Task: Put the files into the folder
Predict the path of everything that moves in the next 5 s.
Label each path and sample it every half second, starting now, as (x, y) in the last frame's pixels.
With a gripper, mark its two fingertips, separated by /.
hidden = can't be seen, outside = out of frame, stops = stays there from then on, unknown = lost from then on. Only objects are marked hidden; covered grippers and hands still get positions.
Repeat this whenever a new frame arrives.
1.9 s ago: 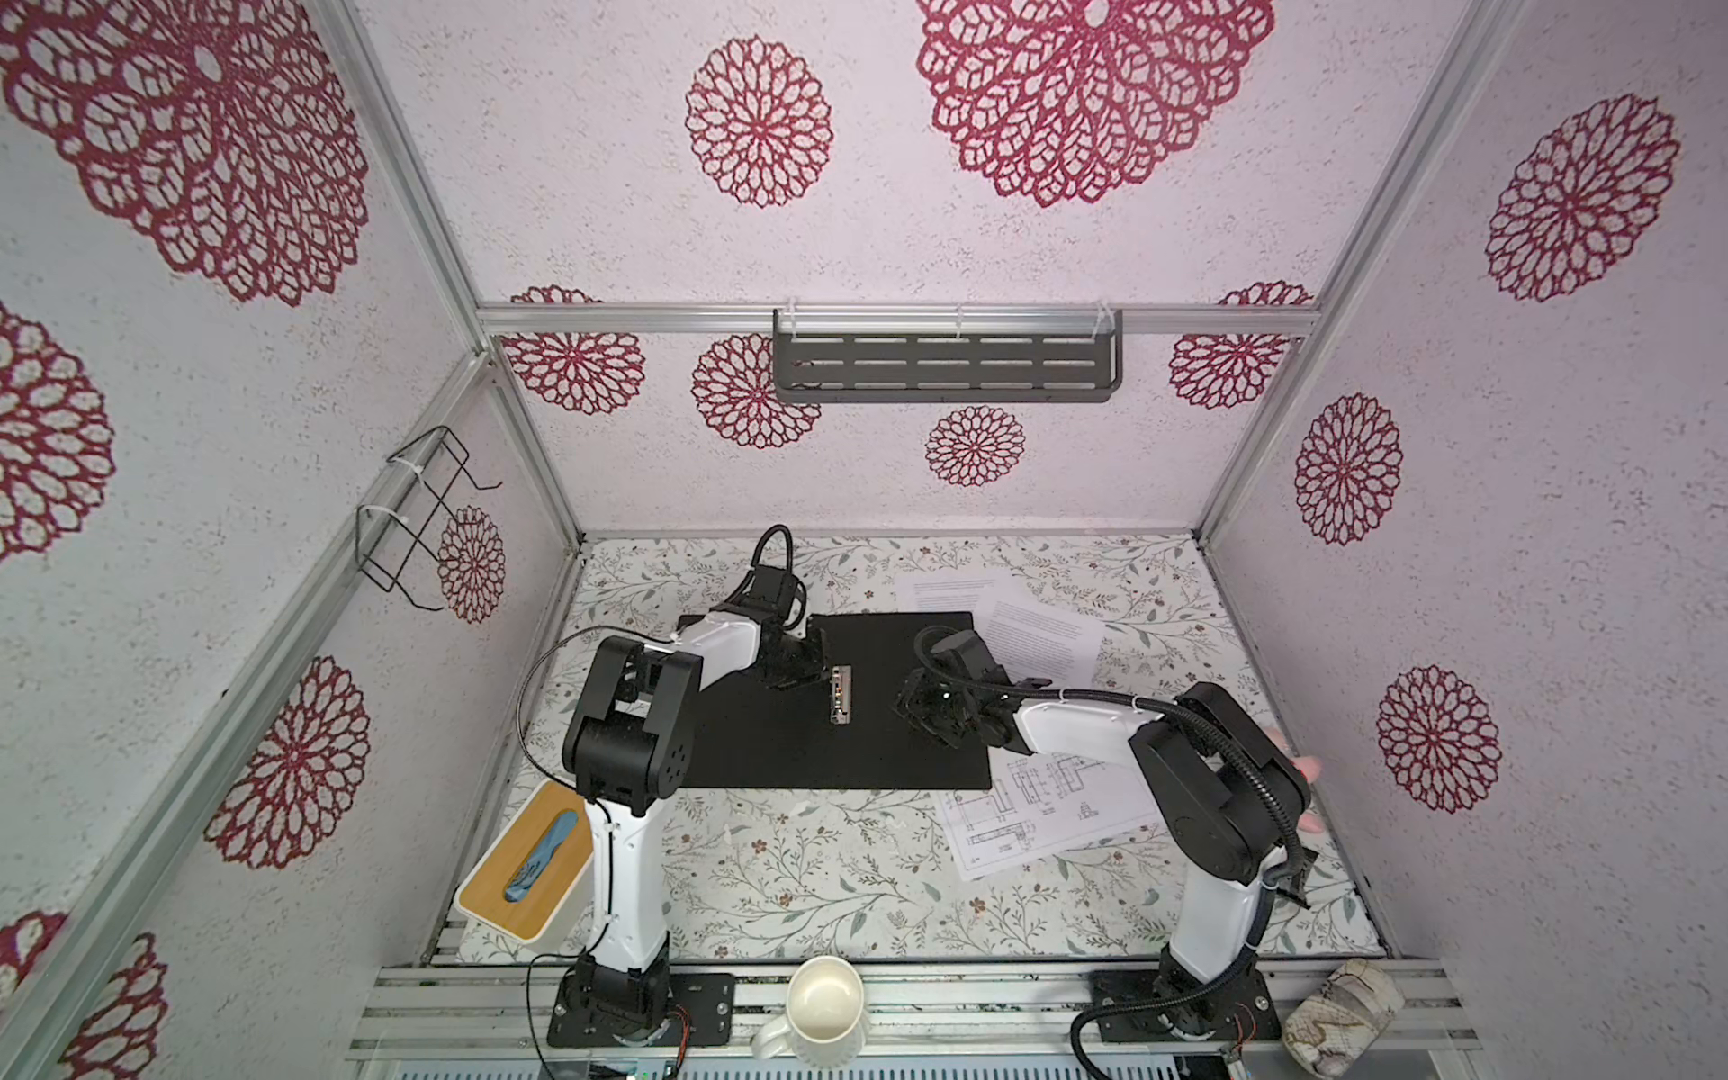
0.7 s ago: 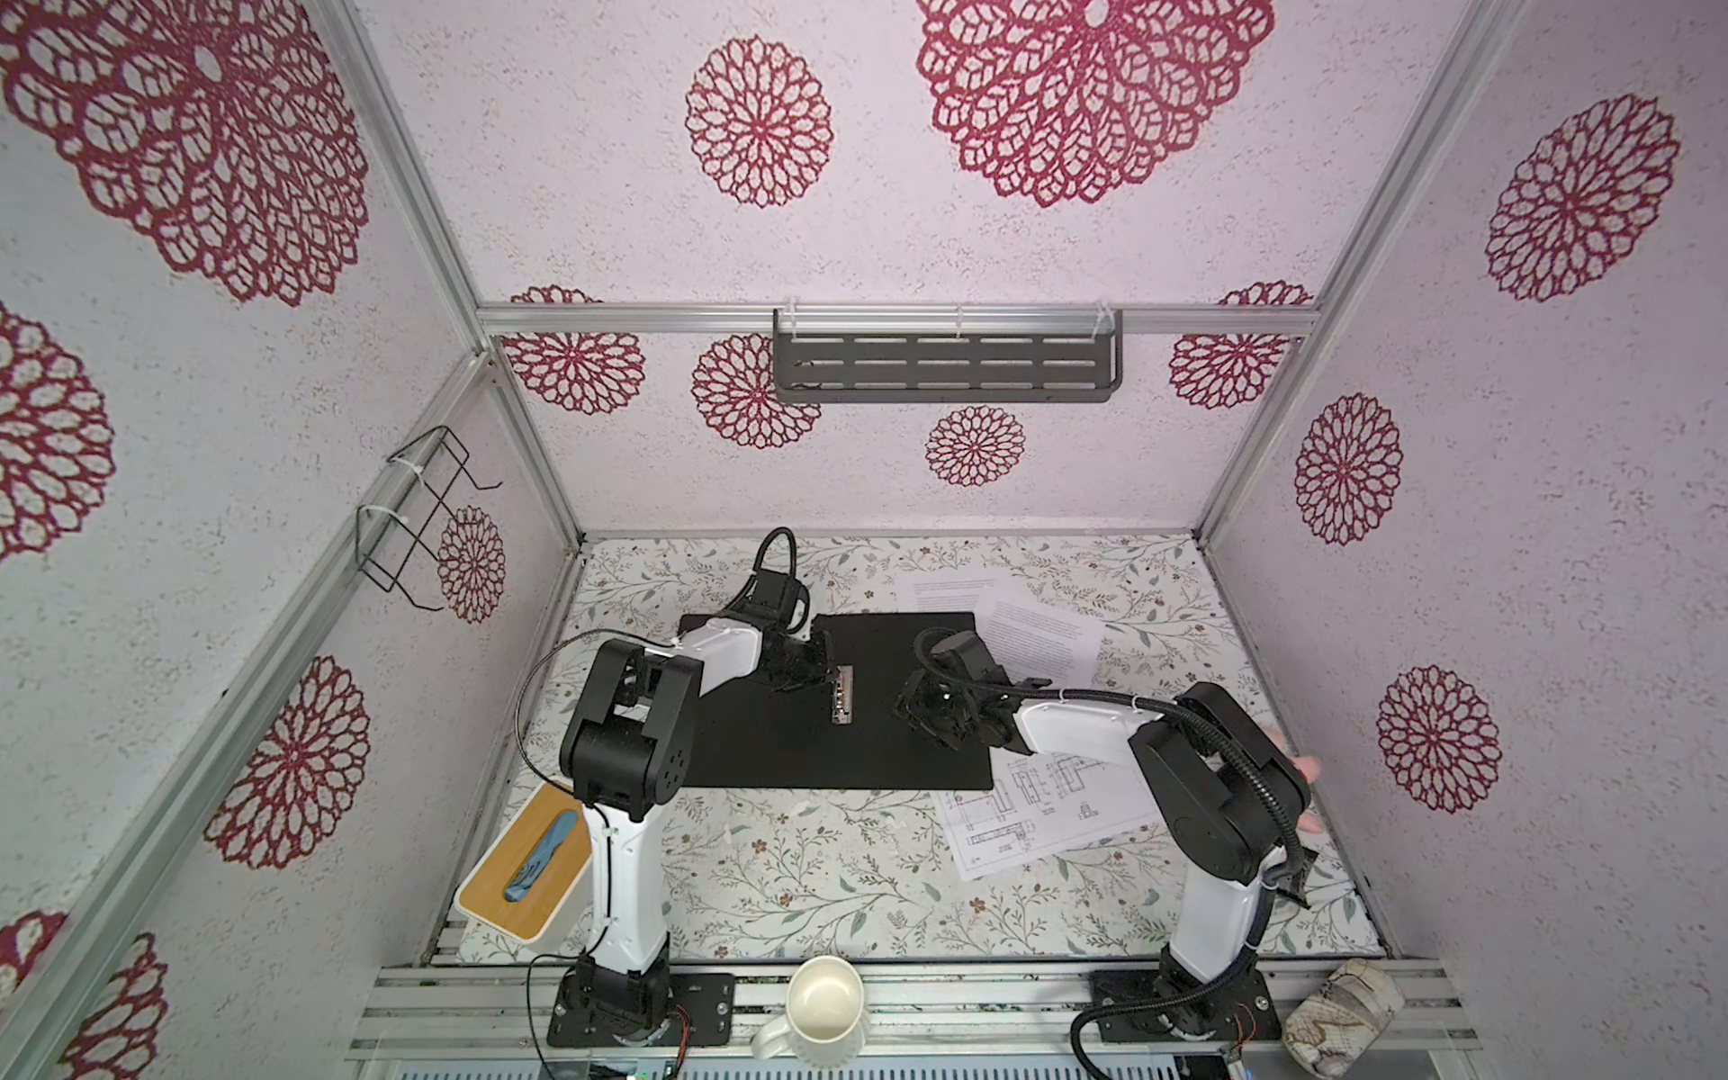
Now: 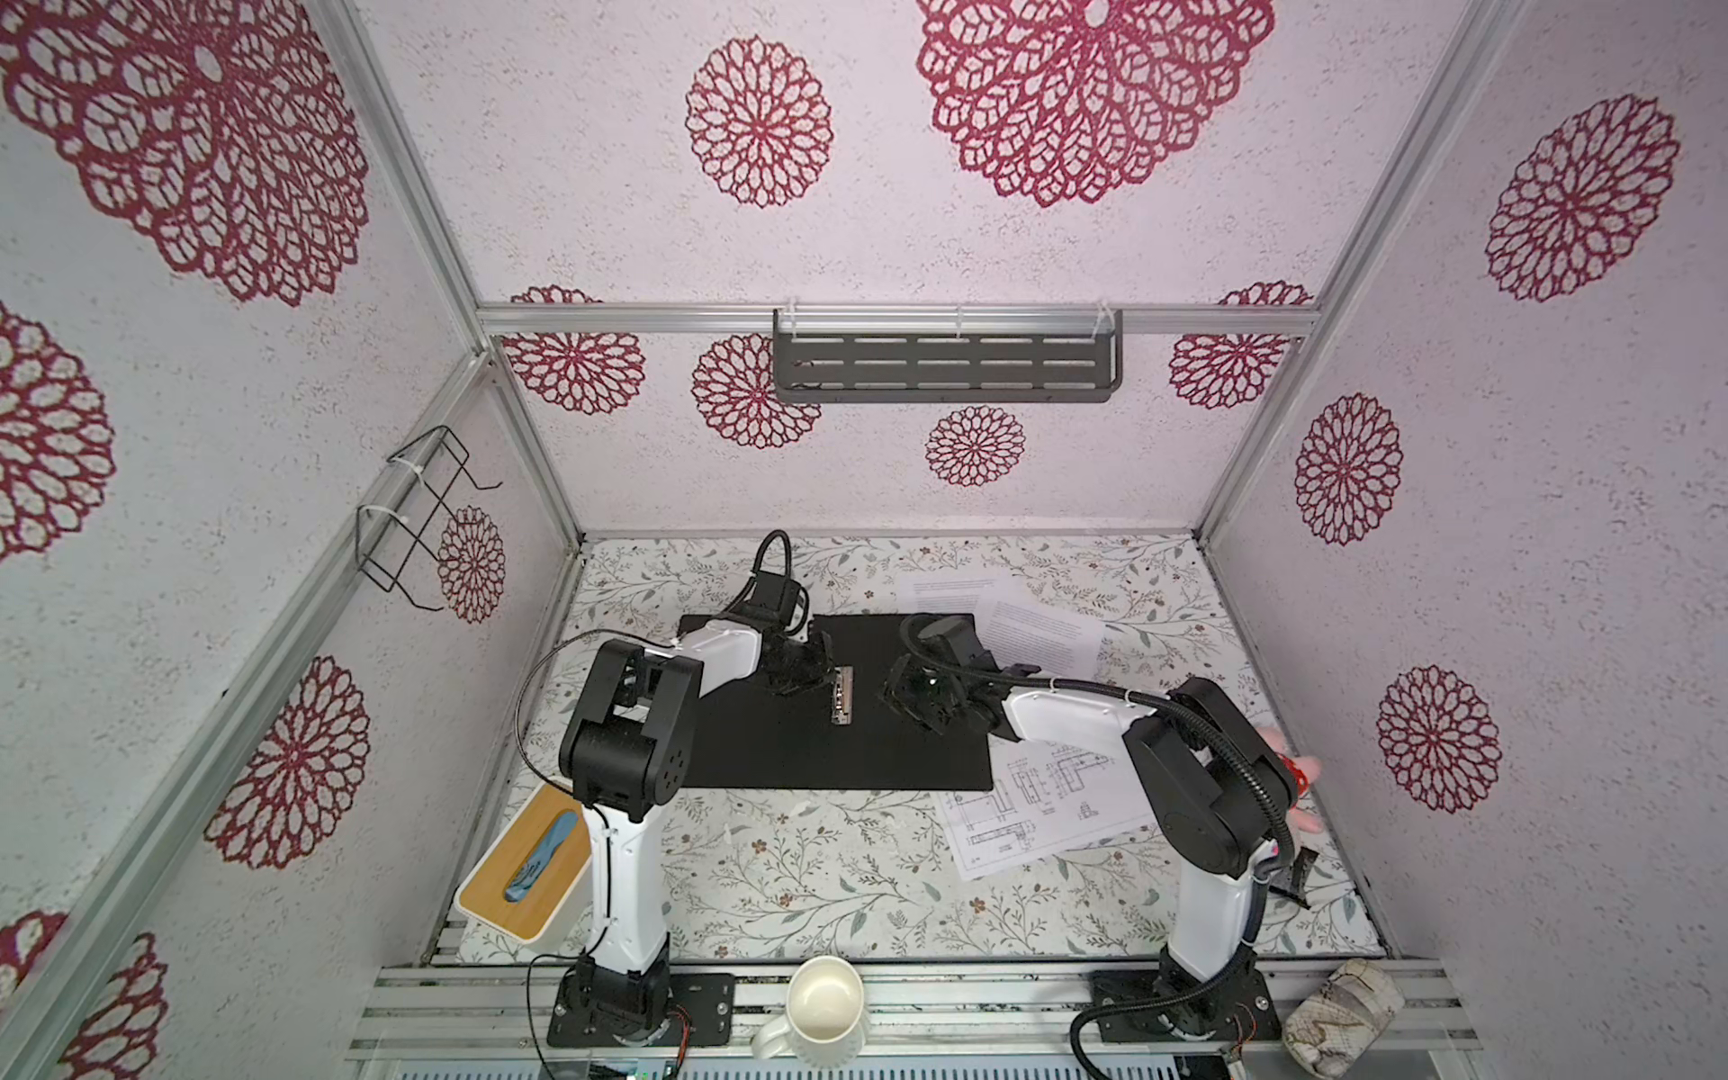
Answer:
robot's right gripper: (869, 688)/(889, 704) (835, 720)/(848, 730) (833, 714)/(841, 721) (835, 718)/(840, 723) (835, 717)/(842, 724) (836, 716)/(841, 721) (840, 720)/(841, 721) (851, 723)/(852, 724) (860, 725)/(860, 726) (868, 716)/(869, 717) (857, 691)/(872, 701)

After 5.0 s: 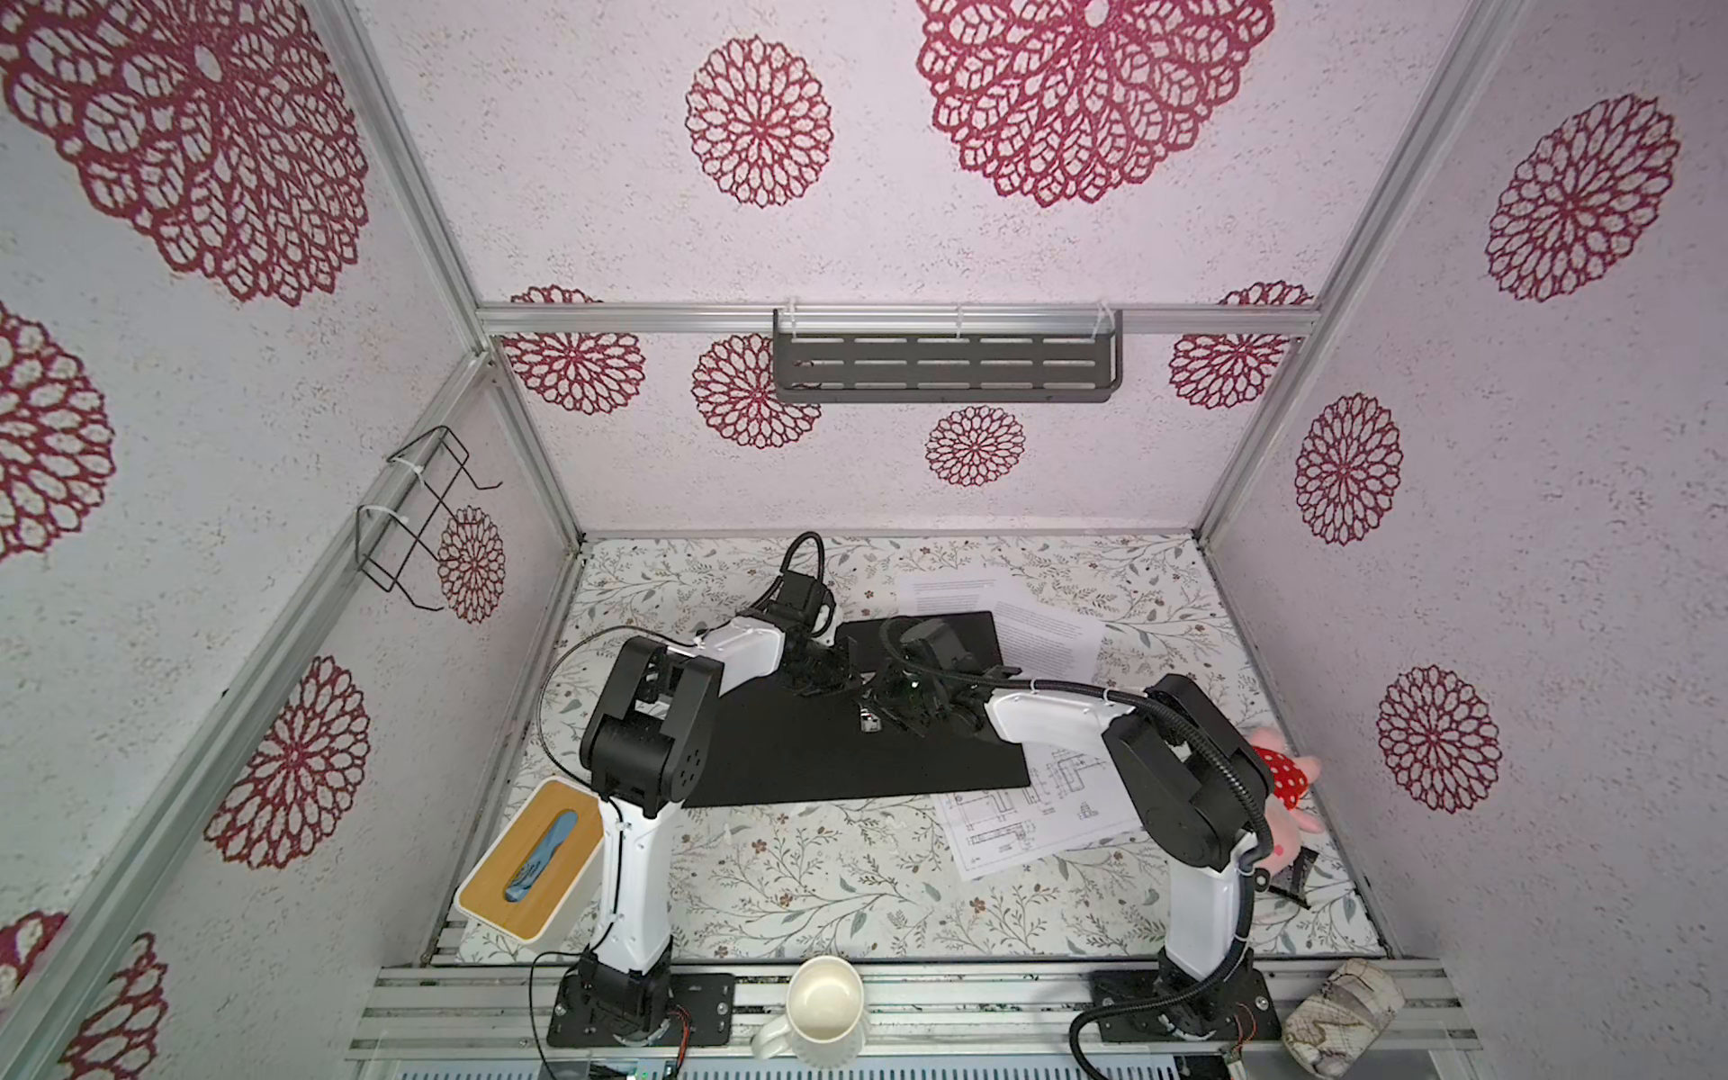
robot's left gripper: (857, 684)/(858, 684) (849, 685)/(851, 684) (837, 688)/(859, 671) (816, 705)/(854, 661) (855, 726)/(888, 676) (867, 688)/(892, 636) (852, 653)/(876, 602) (836, 650)/(864, 602) (825, 655)/(857, 608) (820, 676)/(854, 629) (844, 683)/(885, 640)
robot's right gripper: (857, 693)/(868, 702) (922, 673)/(949, 695) (928, 698)/(956, 718) (931, 688)/(960, 707) (957, 681)/(985, 700) (987, 686)/(1014, 707) (1000, 687)/(1029, 709) (992, 666)/(1019, 686) (983, 676)/(1009, 694) (974, 679)/(999, 695) (963, 685)/(992, 701)

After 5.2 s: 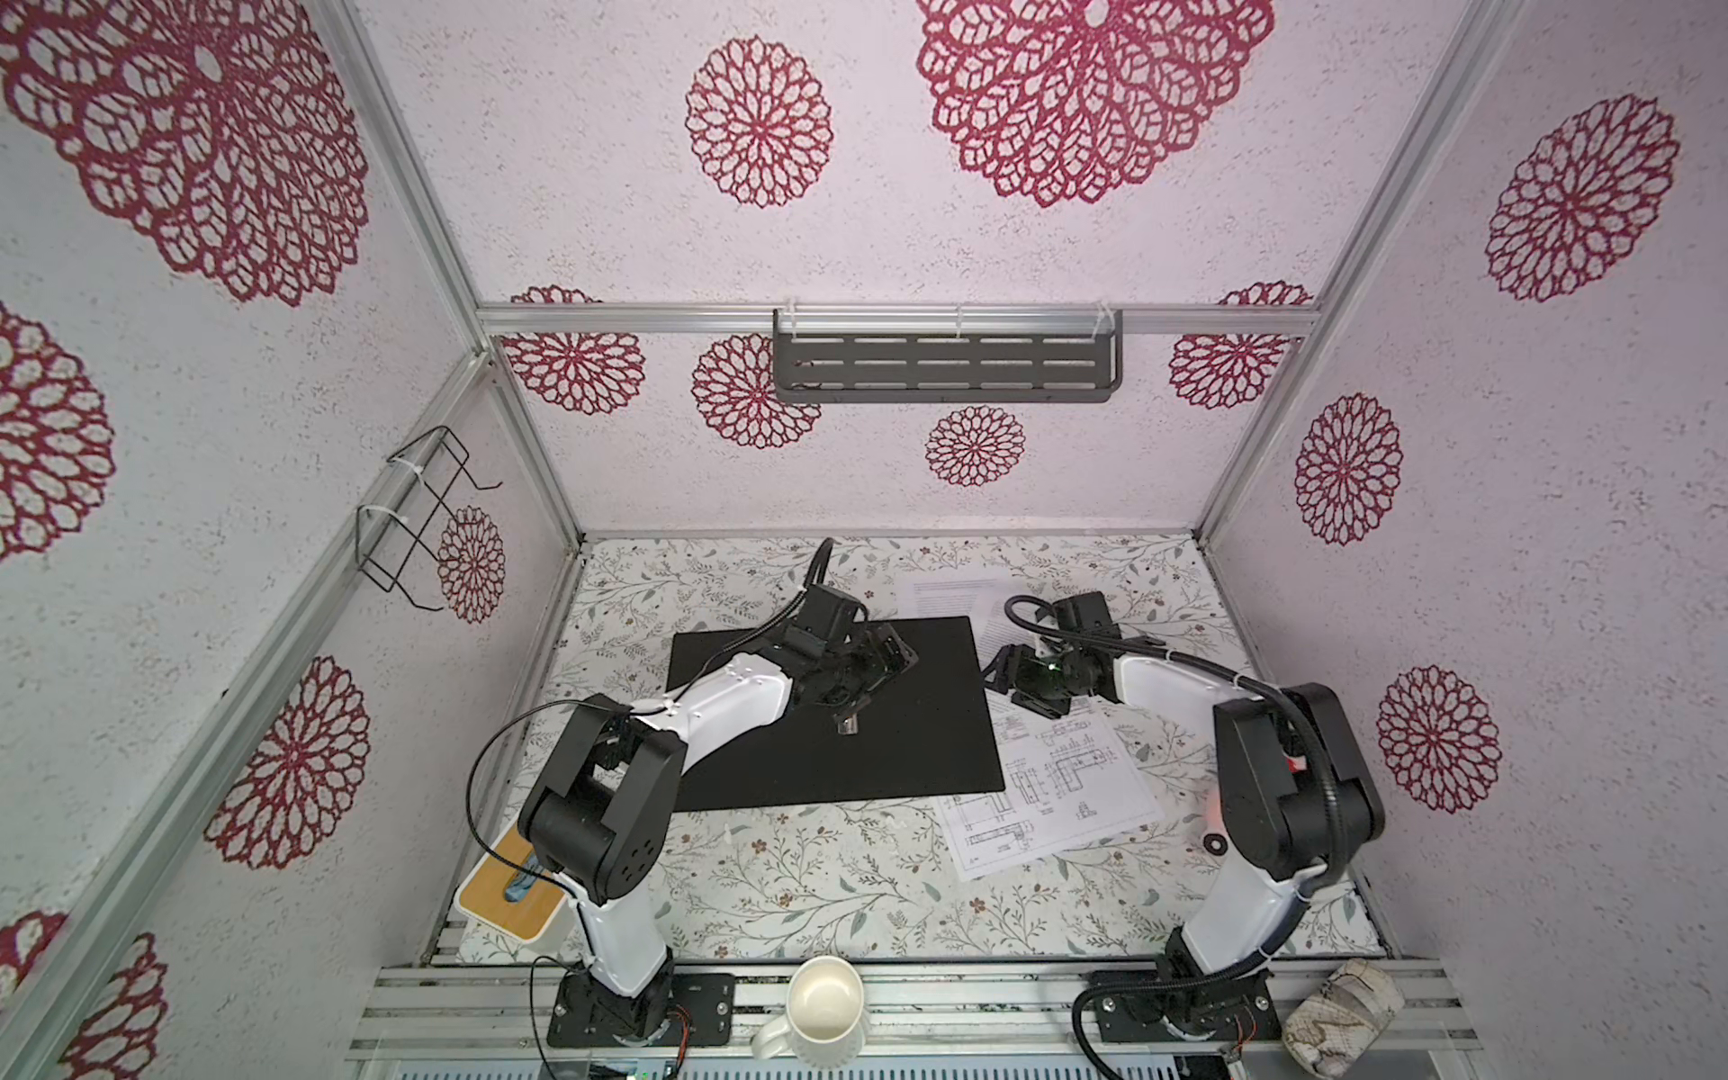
robot's left gripper: (872, 698)/(917, 659) (940, 714)/(993, 683) (942, 772)/(1000, 748) (958, 809)/(1022, 793) (943, 816)/(1009, 803) (948, 810)/(1015, 801) (984, 819)/(1051, 814) (984, 822)/(1053, 818) (966, 807)/(1034, 804) (968, 803)/(1037, 803) (995, 818)/(1063, 820)
robot's right gripper: (980, 679)/(1013, 697) (1043, 725)/(1087, 751) (1075, 763)/(1120, 796) (1083, 779)/(1127, 813) (1083, 799)/(1128, 834) (1085, 782)/(1127, 817) (1092, 770)/(1134, 806) stops

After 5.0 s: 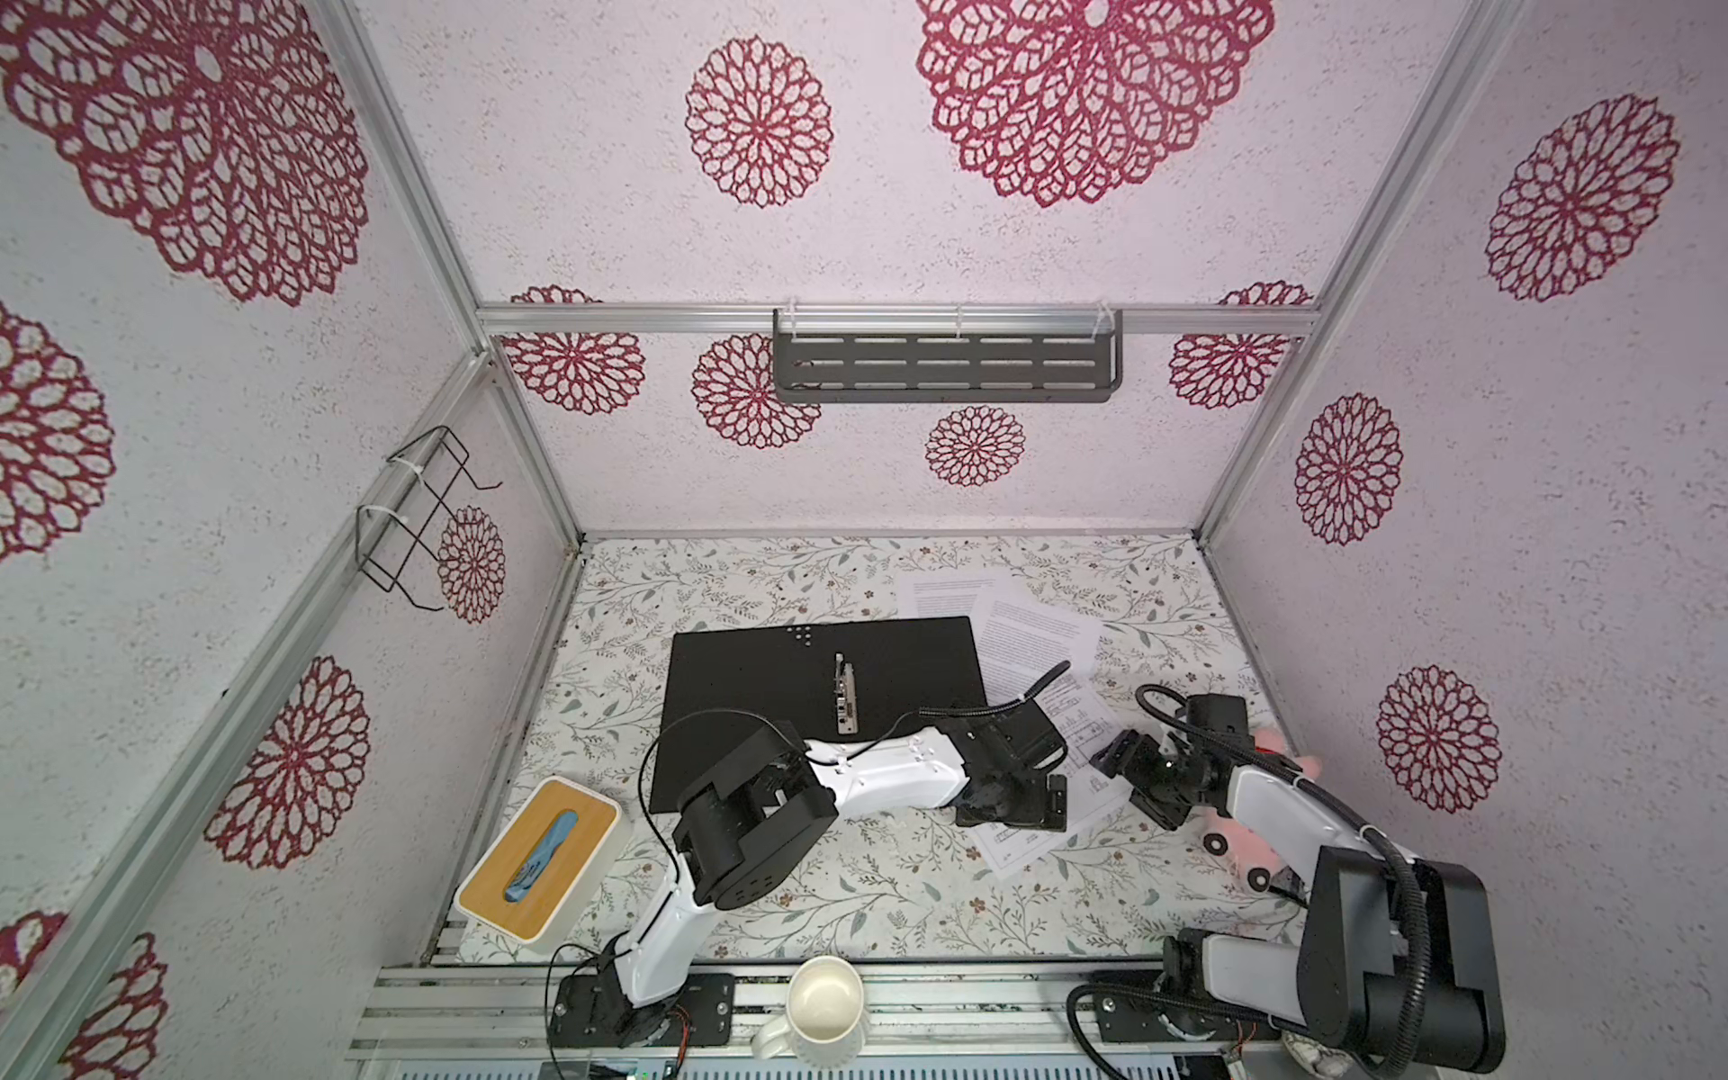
robot's left gripper: (995, 818)/(1063, 820) (976, 804)/(1045, 807) (961, 798)/(1030, 802) (974, 807)/(1041, 812) (997, 815)/(1060, 817) (1007, 815)/(1070, 815) (1013, 815)/(1075, 815) (1013, 813)/(1075, 812) (1018, 811)/(1078, 806) (1022, 807)/(1080, 798) (1020, 803)/(1077, 791)
robot's right gripper: (1091, 762)/(1129, 798) (1092, 762)/(1129, 798) (1092, 764)/(1130, 801) (1092, 765)/(1130, 801) (1087, 758)/(1120, 795) (1077, 750)/(1104, 788) (1070, 753)/(1090, 786) (1066, 755)/(1086, 794) (1064, 760)/(1081, 802) (1070, 757)/(1083, 789) (1076, 759)/(1081, 768)

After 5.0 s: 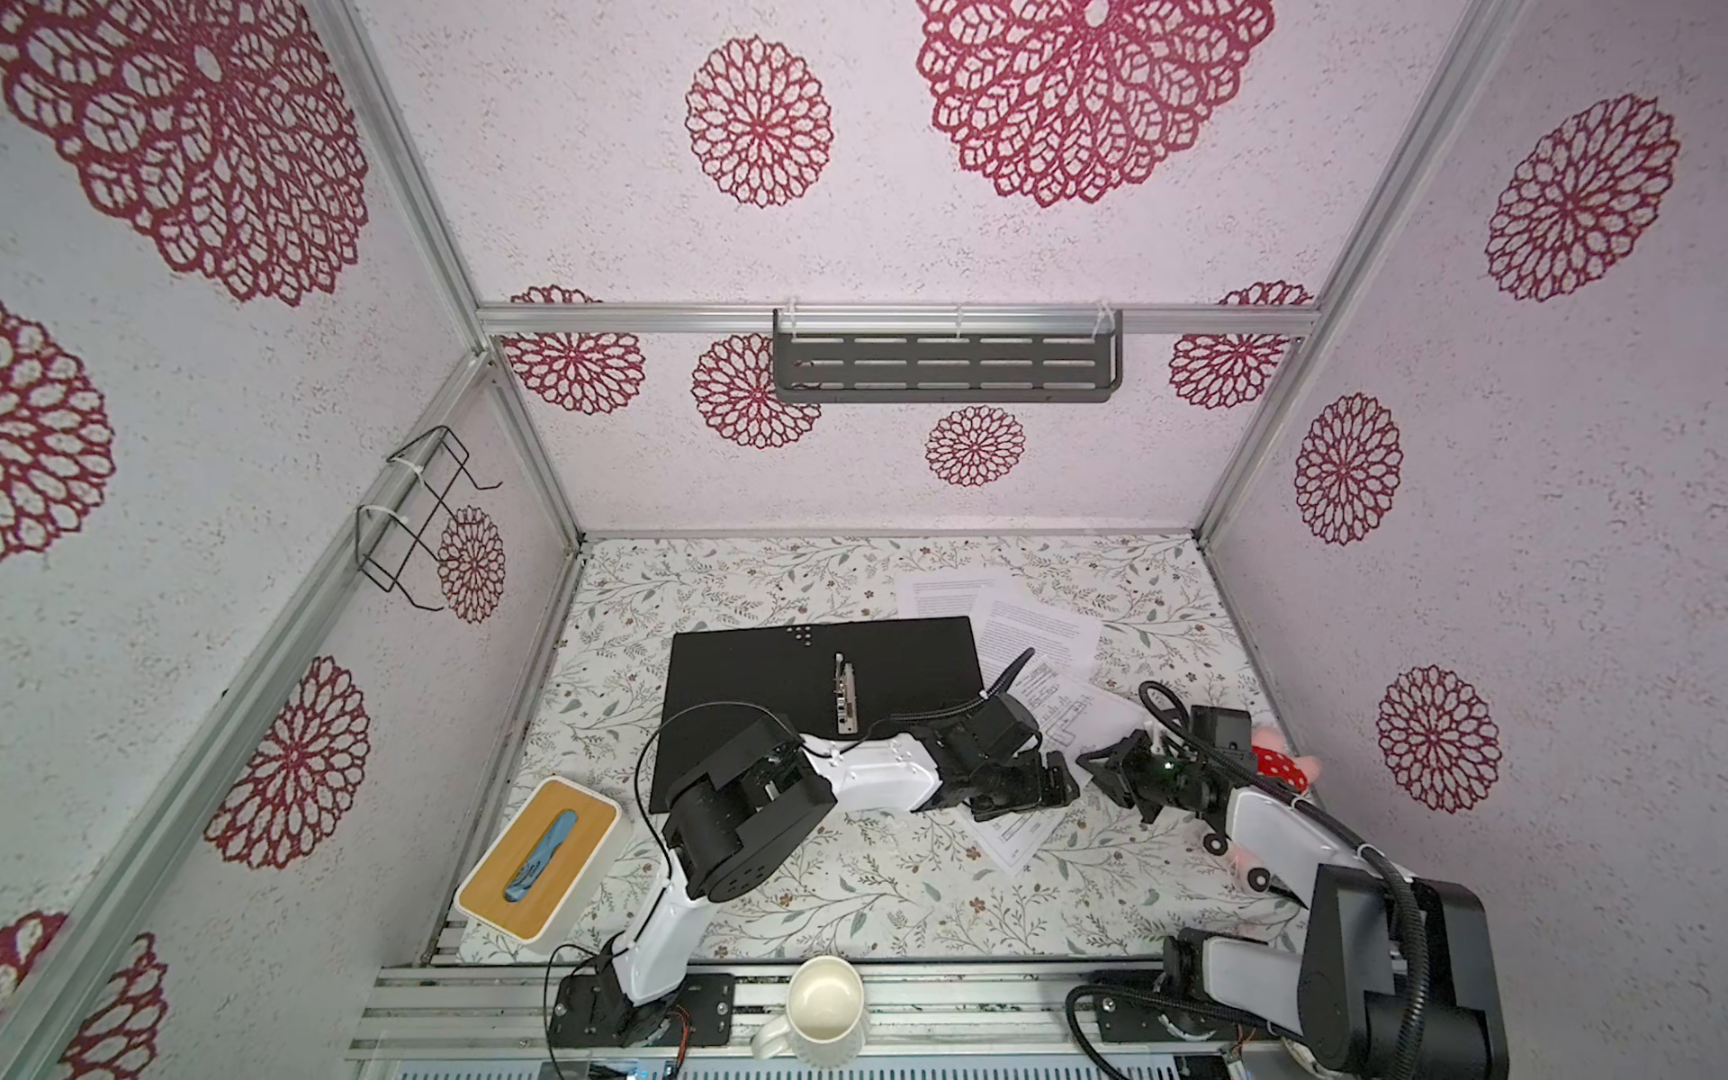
white sheet with technical drawings: (1045, 772) (1048, 759) (1042, 688) (970, 605) (905, 614) (922, 708) stops
robot's left gripper: (1019, 803)/(1076, 790) (997, 770)/(1052, 751) (941, 698)/(992, 671) (813, 676)/(866, 645) (776, 692)/(823, 655) (793, 704)/(837, 665) (810, 713)/(858, 678) stops
robot's right gripper: (1077, 760)/(1081, 768) (1084, 753)/(1085, 754) (1076, 682)/(1077, 683) (928, 556)/(929, 557) (959, 596)/(960, 597) (975, 694)/(977, 695) (968, 673)/(970, 673) (954, 674)/(955, 674) (953, 662)/(953, 662) (955, 669)/(959, 669) (952, 672)/(966, 673)

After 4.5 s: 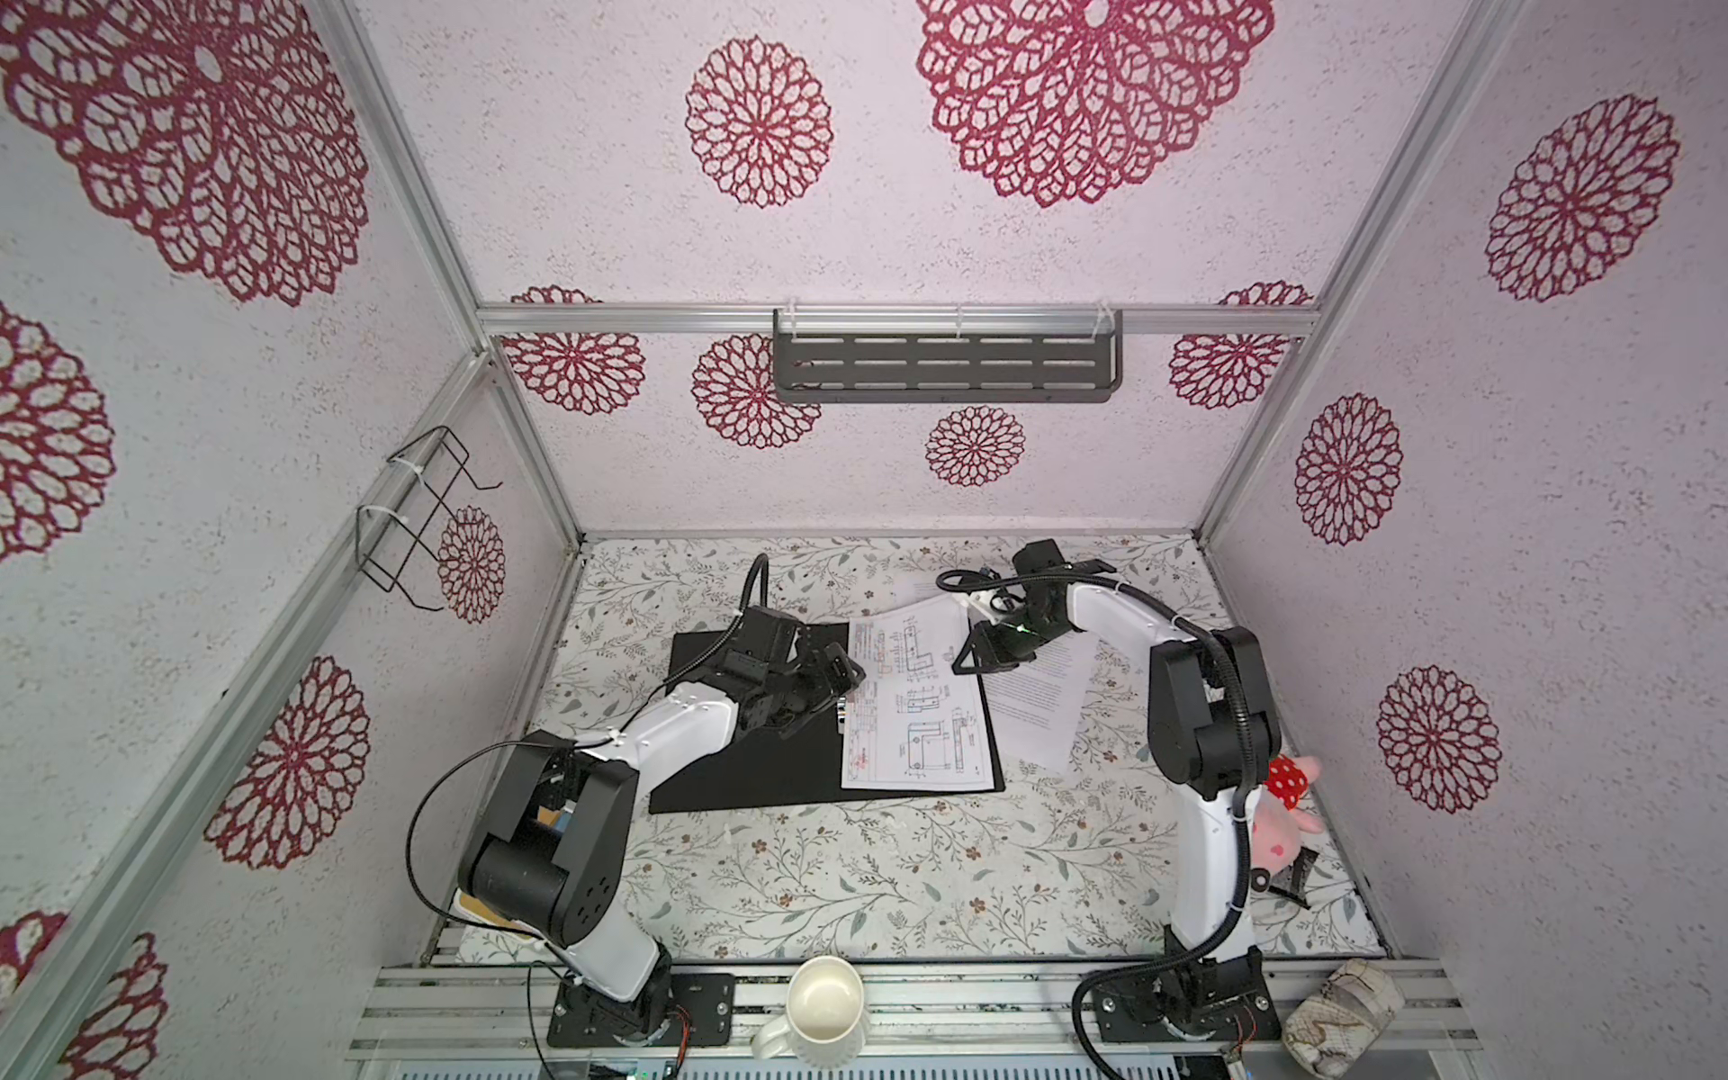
robot's right gripper: (955, 669)/(961, 668) (952, 673)/(966, 674) (959, 674)/(962, 675) (956, 660)/(957, 661) (955, 671)/(956, 671) (955, 666)/(956, 666) (953, 664)/(954, 664) (954, 670)/(955, 670) (953, 671)/(957, 672) (950, 671)/(969, 679) (966, 659)/(995, 669)

